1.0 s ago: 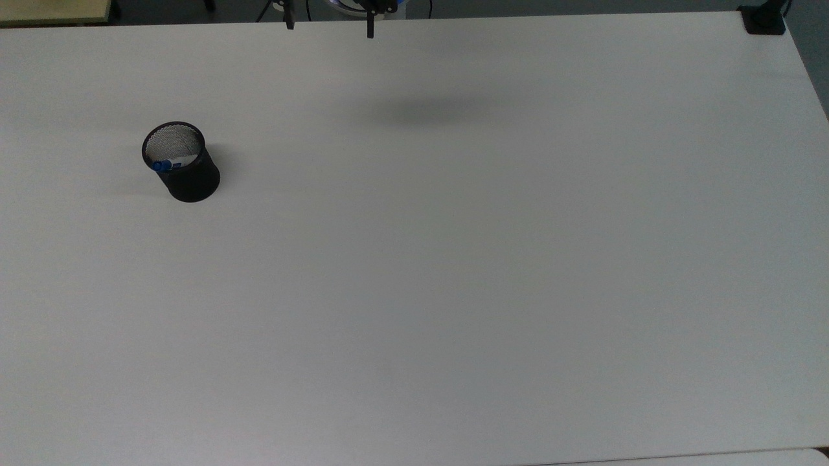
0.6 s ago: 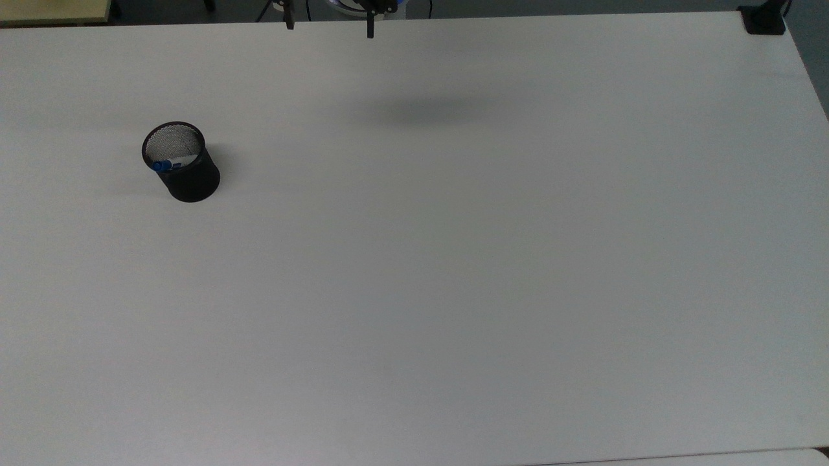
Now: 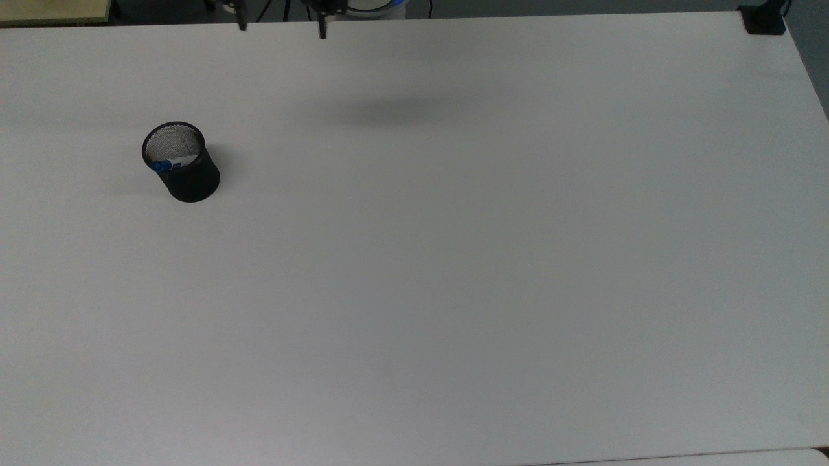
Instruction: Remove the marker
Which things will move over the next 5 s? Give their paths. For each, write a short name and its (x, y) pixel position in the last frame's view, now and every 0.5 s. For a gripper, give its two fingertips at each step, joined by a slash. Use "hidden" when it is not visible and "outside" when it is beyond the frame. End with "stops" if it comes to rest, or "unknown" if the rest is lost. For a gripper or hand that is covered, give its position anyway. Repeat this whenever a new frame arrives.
blue-capped white marker: (175, 163) (175, 163) (175, 163) (175, 163) (175, 163) (174, 163) (173, 162) (168, 152) (164, 124) (203, 107) (352, 111)
gripper: (247, 27)/(319, 34) (148, 62)/(214, 73) (123, 129)/(180, 142) (127, 151)/(172, 161) (137, 162)/(177, 171) (150, 169)/(171, 173) (155, 170)/(166, 172) (149, 162)/(160, 164) (142, 127)/(154, 129) (181, 105)/(194, 106) (346, 121)/(358, 121)

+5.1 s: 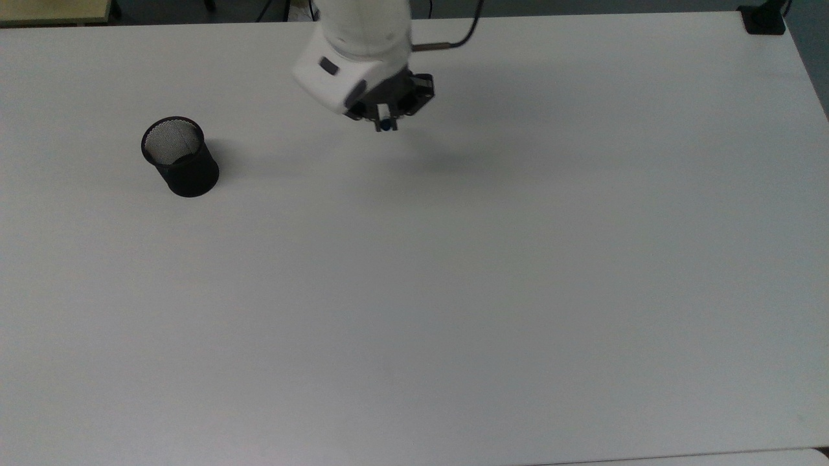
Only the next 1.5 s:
blue-capped white marker: (385, 113) (449, 148) (452, 185) (452, 185)
gripper: (376, 126)/(388, 125) (450, 165)/(460, 165) (447, 200)/(464, 199) (401, 178)/(460, 179)

